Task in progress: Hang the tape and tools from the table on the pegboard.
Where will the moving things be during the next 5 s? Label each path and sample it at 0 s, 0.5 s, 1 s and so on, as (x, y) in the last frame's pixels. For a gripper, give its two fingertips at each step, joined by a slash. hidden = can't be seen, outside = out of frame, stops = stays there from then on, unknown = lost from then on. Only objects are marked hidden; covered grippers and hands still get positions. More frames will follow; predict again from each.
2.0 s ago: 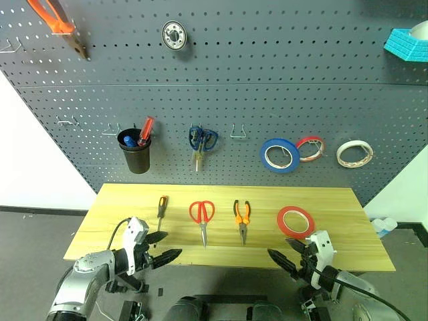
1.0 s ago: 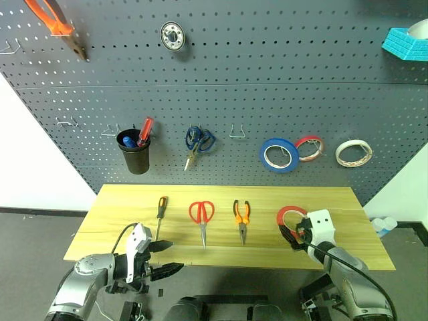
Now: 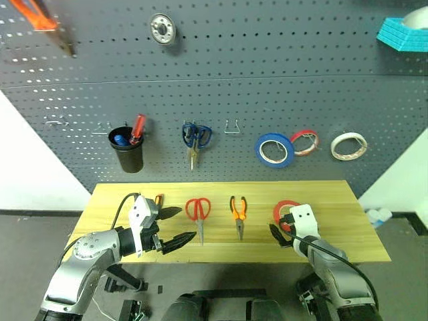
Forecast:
wide red tape roll: (292, 216) (294, 210) (292, 206) (296, 203) (295, 201) (294, 201) (292, 201) (288, 186) (302, 182) (325, 198) (329, 179)
orange and black pliers: (239, 217) (239, 211) (239, 208) (239, 204) (239, 203) (239, 203) (239, 203) (238, 204) (237, 211) (237, 214) (236, 214)
red-handled scissors: (199, 217) (199, 211) (197, 209) (197, 205) (196, 204) (197, 204) (197, 204) (197, 205) (197, 212) stops
blue tape roll: (274, 150) (280, 142) (280, 138) (282, 134) (283, 132) (283, 132) (284, 132) (282, 135) (276, 144) (273, 147) (271, 148)
left gripper: (183, 209)/(197, 232) (179, 221)/(193, 245) (187, 215)/(200, 240) (186, 213)/(200, 239) (185, 215)/(199, 242) (183, 211)/(197, 237) (183, 209)/(197, 236) (181, 199)/(195, 224) (183, 189)/(197, 213) (186, 185)/(199, 209) (188, 182)/(200, 207)
right gripper: (270, 224)/(290, 216) (272, 211)/(293, 205) (270, 203)/(290, 199) (263, 204)/(286, 199) (261, 203)/(285, 199) (261, 201)/(284, 198) (272, 204)/(278, 202) (271, 190)/(277, 188) (283, 186)/(289, 184) (305, 199)/(311, 197) (307, 183)/(313, 182)

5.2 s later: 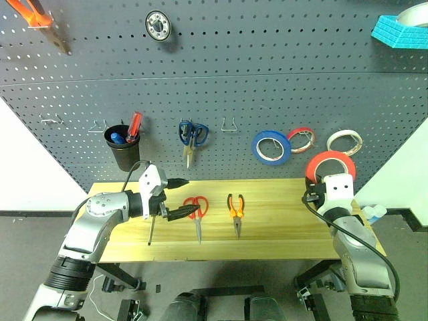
wide red tape roll: (330, 171) (326, 154) (314, 144) (306, 140) (300, 137) (299, 140) (298, 142) (297, 143) (301, 143) (306, 141) (312, 139)
blue tape roll: (271, 148) (270, 148) (267, 147) (265, 147) (265, 146) (266, 145) (265, 145) (266, 145) (269, 146) (274, 143) (278, 140)
left gripper: (189, 181)/(201, 206) (190, 179)/(203, 204) (194, 173)/(207, 198) (196, 170)/(209, 196) (196, 167)/(209, 194) (195, 165)/(209, 192) (194, 166)/(208, 193) (195, 169)/(209, 196) (194, 174)/(208, 201) (186, 187)/(202, 213) (178, 199)/(195, 225)
right gripper: (308, 177)/(314, 176) (303, 161)/(311, 158) (292, 151)/(300, 148) (285, 148)/(293, 145) (281, 145)/(289, 142) (275, 145)/(293, 141) (271, 146)/(297, 140) (272, 153)/(297, 146) (269, 170)/(294, 163) (258, 184)/(281, 177) (247, 197)/(269, 190)

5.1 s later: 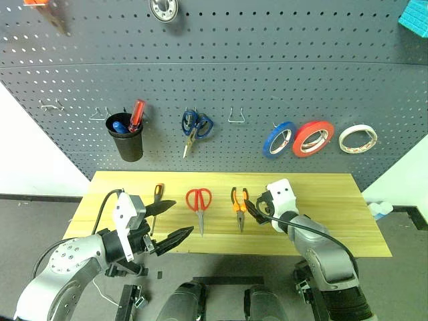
wide red tape roll: (313, 138) (323, 128) (331, 121) (333, 119) (333, 118) (334, 117) (335, 116) (337, 115) (337, 114) (335, 115) (329, 119)
orange and black pliers: (240, 209) (240, 201) (241, 197) (241, 196) (241, 195) (241, 195) (240, 194) (240, 192) (238, 188) (241, 182) (246, 182)
red-handled scissors: (199, 209) (198, 201) (197, 196) stops
blue tape roll: (279, 140) (284, 129) (289, 122) (291, 120) (291, 119) (291, 118) (291, 117) (293, 116) (294, 115) (293, 116) (288, 120)
left gripper: (177, 202)/(194, 227) (170, 208)/(190, 234) (166, 215)/(187, 241) (165, 218)/(188, 244) (165, 217)/(188, 243) (166, 218)/(189, 244) (168, 220)/(191, 246) (169, 221)/(193, 248) (171, 216)/(194, 243) (172, 204)/(194, 229) (174, 195)/(194, 219)
right gripper: (245, 200)/(266, 193) (240, 199)/(261, 192) (231, 196)/(254, 191) (223, 189)/(251, 187) (222, 189)/(252, 188) (225, 190)/(253, 189) (227, 192)/(251, 190) (230, 191)/(247, 189) (230, 187)/(244, 186) (234, 182)/(247, 180) (240, 183)/(253, 180)

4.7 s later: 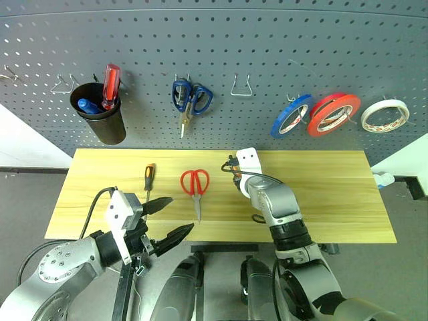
wide red tape roll: (334, 115) (326, 122) (318, 130) (312, 138) (307, 143) (306, 143) (307, 143) (310, 138) (312, 134) stops
orange and black pliers: (244, 180) (247, 183) (251, 177) (252, 168) (252, 153) (243, 120) (224, 89) (227, 86) (229, 82) (232, 102) (233, 103)
red-handled scissors: (196, 192) (197, 196) (197, 203) (197, 208) (197, 212) (197, 213) (197, 212) (197, 209) (197, 206) stops
blue tape roll: (292, 116) (286, 122) (280, 131) (276, 138) (274, 143) (273, 144) (273, 144) (275, 139) (277, 134) stops
left gripper: (173, 199)/(195, 223) (174, 192)/(193, 217) (176, 185)/(194, 210) (177, 175)/(196, 200) (170, 168)/(192, 192) (170, 166)/(191, 190) (168, 163)/(191, 187) (167, 163)/(191, 187) (166, 162)/(191, 187) (167, 160)/(191, 185) (168, 157)/(192, 182)
right gripper: (237, 180)/(250, 178) (241, 185)/(255, 182) (243, 180)/(258, 175) (245, 172)/(260, 167) (243, 157)/(261, 152) (232, 124)/(253, 117) (213, 96)/(234, 87) (215, 89)/(237, 81) (216, 82)/(239, 75) (211, 83)/(243, 72) (216, 90)/(248, 78)

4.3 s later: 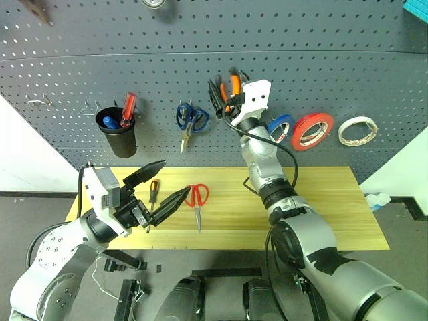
wide red tape roll: (313, 132) (313, 132) (313, 133) (312, 136) (308, 139) (307, 142) (306, 144) (306, 145) (306, 145) (303, 144) (296, 143)
orange and black pliers: (231, 102) (233, 103) (234, 104) (233, 107) (232, 112) (233, 115) (234, 118) (234, 119) (234, 119) (231, 118) (225, 119)
red-handled scissors: (197, 205) (197, 205) (197, 206) (197, 207) (196, 210) (197, 211) (198, 212) (198, 213) (198, 213) (197, 213) (193, 214)
blue tape roll: (278, 132) (278, 133) (278, 134) (277, 136) (274, 140) (274, 144) (274, 146) (274, 146) (274, 146) (271, 145) (265, 145)
left gripper: (166, 161)/(191, 187) (168, 159)/(192, 183) (169, 156)/(193, 180) (171, 154)/(194, 178) (179, 166)/(200, 189) (175, 184)/(196, 199) (178, 191)/(201, 195) (178, 200)/(203, 203) (179, 212)/(203, 215) (183, 218)/(207, 220) (182, 219)/(206, 220)
right gripper: (209, 80)/(241, 70) (214, 87)/(246, 75) (219, 94)/(251, 81) (225, 112)/(254, 94) (231, 162)/(248, 135) (238, 188)/(249, 155) (239, 188)/(251, 155) (236, 185)/(250, 152) (235, 185)/(249, 152) (233, 187)/(249, 154) (233, 190)/(250, 159)

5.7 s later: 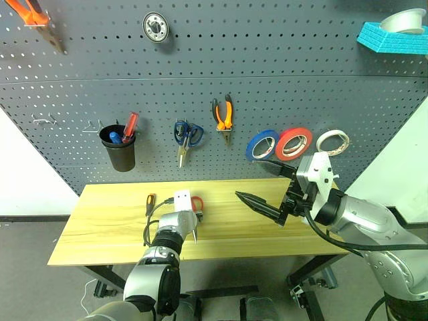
wide red tape roll: (294, 144) (294, 146) (293, 147) (294, 148) (294, 148) (295, 148) (296, 148) (296, 147) (298, 148) (302, 148) (302, 148)
red-handled scissors: (193, 215) (193, 217) (193, 218) (191, 219) (188, 218) (191, 218) (194, 216) (204, 200) (211, 186) (211, 171) (199, 162)
left gripper: (178, 217)/(201, 217) (181, 221)/(203, 222) (183, 225)/(203, 225) (188, 227)/(193, 227) (187, 227)/(191, 227) (187, 227)/(191, 227) (189, 225)/(193, 225) (198, 209)/(202, 210) (203, 193)/(207, 195) (201, 178)/(206, 180) (190, 170)/(195, 172)

